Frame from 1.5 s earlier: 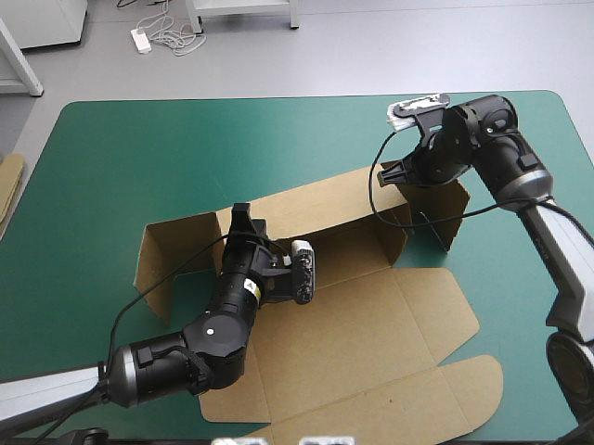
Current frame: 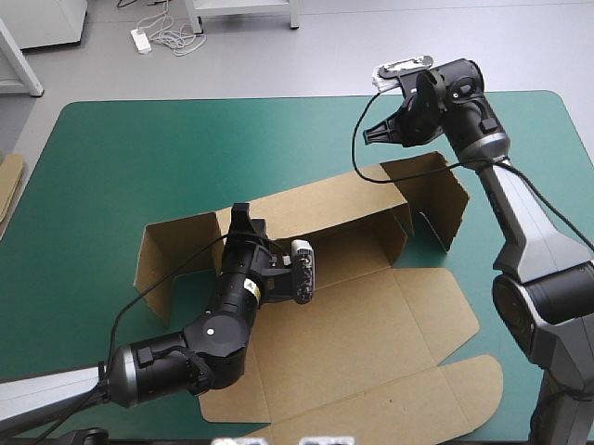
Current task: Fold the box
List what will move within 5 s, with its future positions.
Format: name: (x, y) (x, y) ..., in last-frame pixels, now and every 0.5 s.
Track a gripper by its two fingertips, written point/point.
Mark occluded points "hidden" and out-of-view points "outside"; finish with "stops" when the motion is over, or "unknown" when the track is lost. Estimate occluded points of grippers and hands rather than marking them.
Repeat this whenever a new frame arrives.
brown cardboard box: (332, 301) (332, 302) (328, 306) (321, 312) (320, 312) (319, 312) (312, 315) (307, 315) stops
right gripper: (394, 146)/(401, 147) (403, 165)/(409, 165) (409, 183)/(416, 183) (415, 201)/(421, 202) (421, 226)/(427, 227) (428, 251)/(433, 252) (431, 270)/(436, 273) (433, 276)/(437, 279) (442, 269)/(447, 271) (438, 231)/(443, 234) (428, 214)/(434, 217)

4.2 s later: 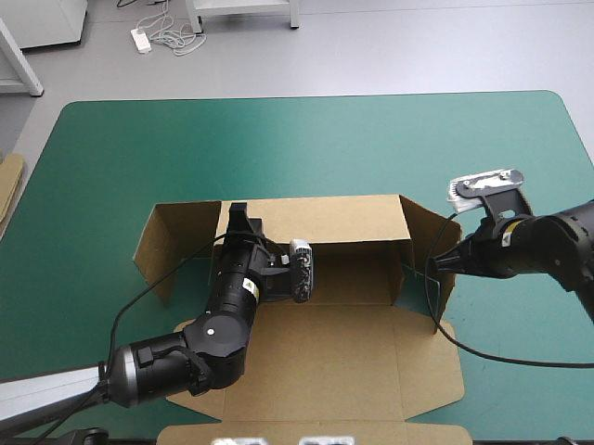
right gripper: (447, 264)/(452, 267) (433, 213)/(438, 216) (426, 214)/(431, 217) (423, 235)/(429, 238) (419, 259)/(424, 262) (406, 274)/(410, 278) (397, 280)/(401, 285) (389, 276)/(392, 282) (384, 271)/(387, 278) (374, 266)/(377, 274) (362, 268)/(377, 274)

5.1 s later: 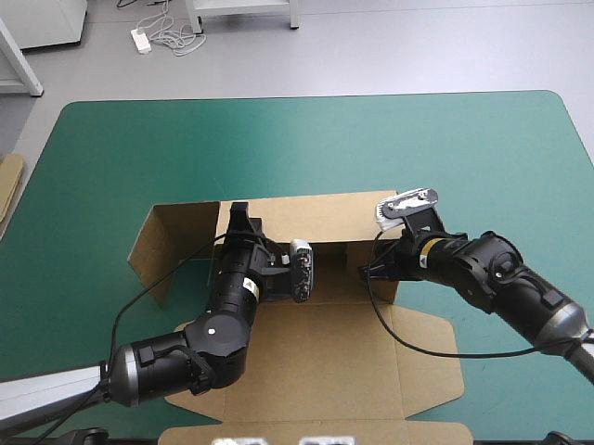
brown cardboard box: (300, 315) (298, 313) (304, 311) (308, 307) (320, 306) (330, 297) (332, 297) (331, 292) (330, 286) (330, 282) (330, 280)
left gripper: (241, 265)/(241, 273) (238, 263)/(238, 273) (234, 263)/(236, 287) (250, 257)/(271, 300) (184, 208)/(209, 229) (112, 178)/(119, 187) (78, 178)/(84, 184) (84, 177)/(90, 184) (90, 177)/(96, 183) stops
right gripper: (359, 269)/(379, 274) (362, 263)/(384, 268) (364, 259)/(382, 263) (367, 251)/(381, 254) (378, 248)/(388, 251) (386, 230)/(395, 232) (383, 205)/(394, 207) (387, 193)/(400, 196) (390, 181)/(406, 185) (391, 175)/(410, 179) (385, 188)/(405, 191)

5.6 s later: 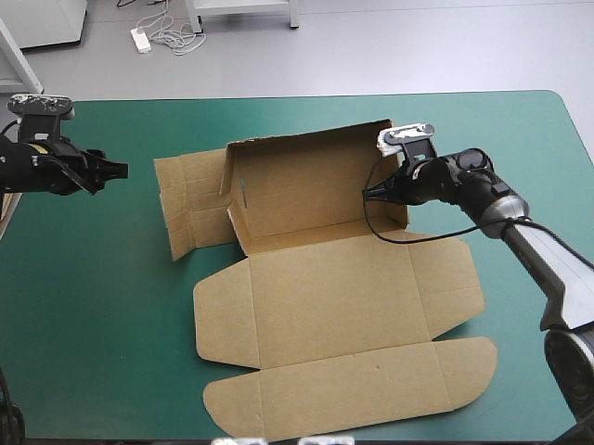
brown cardboard box: (331, 278) (329, 276) (326, 275) (324, 272) (326, 269) (326, 269) (327, 269) (340, 242) (366, 195) (402, 170) (374, 173)
left gripper: (95, 176)/(100, 183) (95, 175)/(101, 182) (96, 174)/(102, 181) (97, 174)/(102, 180) (97, 174)/(102, 181) (97, 173)/(102, 180) (97, 170)/(102, 176) (106, 164)/(110, 169) (129, 155)/(131, 159) (160, 145)/(161, 150) (179, 141)/(180, 146)
right gripper: (379, 202)/(399, 204) (383, 202)/(401, 204) (387, 202)/(403, 204) (390, 201)/(407, 202) (390, 187)/(417, 188) (385, 165)/(418, 164) (383, 188)/(406, 187) (406, 152)/(416, 153) (445, 106)/(455, 108) (483, 95)/(493, 97) (473, 86)/(483, 87)

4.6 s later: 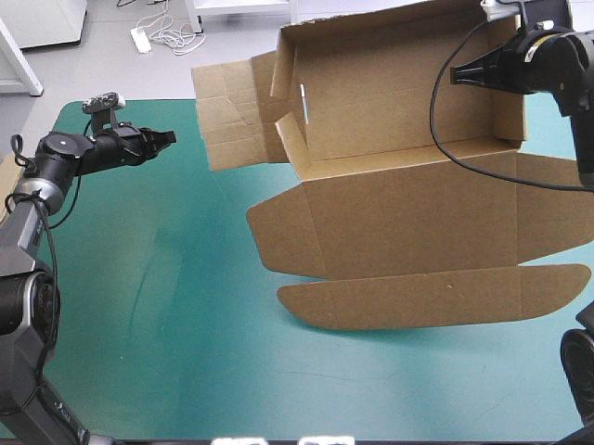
brown cardboard box: (408, 165) (369, 175) (356, 183) (363, 187) (366, 191) (373, 193) (369, 194) (362, 190) (340, 210) (312, 245) (289, 274)
left gripper: (165, 144)/(166, 148) (177, 139)/(178, 144) (187, 119)/(187, 124) (221, 98)/(222, 103) (249, 100)/(250, 105) (263, 112)/(263, 117) (269, 110)/(269, 116) (275, 110)/(275, 117) (265, 135)/(262, 140) (239, 168)/(232, 170) (218, 198)/(207, 198)
right gripper: (490, 93)/(500, 95) (469, 86)/(479, 88) (448, 91)/(458, 93) (436, 98)/(446, 100) (432, 101)/(443, 103) (435, 101)/(445, 103) (434, 101)/(444, 103) (431, 102)/(442, 104) (412, 122)/(422, 123) (381, 157)/(391, 158) (355, 187)/(365, 187)

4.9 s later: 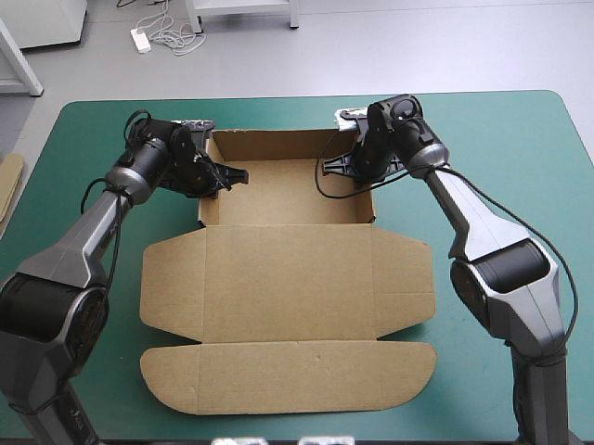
brown cardboard box: (288, 273) (293, 277) (296, 276) (301, 276) (301, 276) (302, 277) (307, 279) (311, 280) (375, 270) (469, 255) (486, 257)
left gripper: (217, 196)/(206, 196) (223, 207)/(211, 207) (232, 205)/(208, 206) (235, 201)/(207, 202) (228, 173)/(199, 174) (202, 165)/(175, 166) (159, 207)/(134, 208) (117, 248)/(93, 250) (101, 263)/(77, 265) stops
right gripper: (355, 186)/(365, 186) (355, 192)/(365, 192) (354, 191)/(371, 191) (355, 180)/(385, 180) (363, 164)/(395, 162) (366, 161)/(395, 160) (364, 173)/(385, 172) (363, 184)/(375, 184) (440, 189)/(449, 190) (556, 191)/(566, 192) (571, 193)/(587, 195)

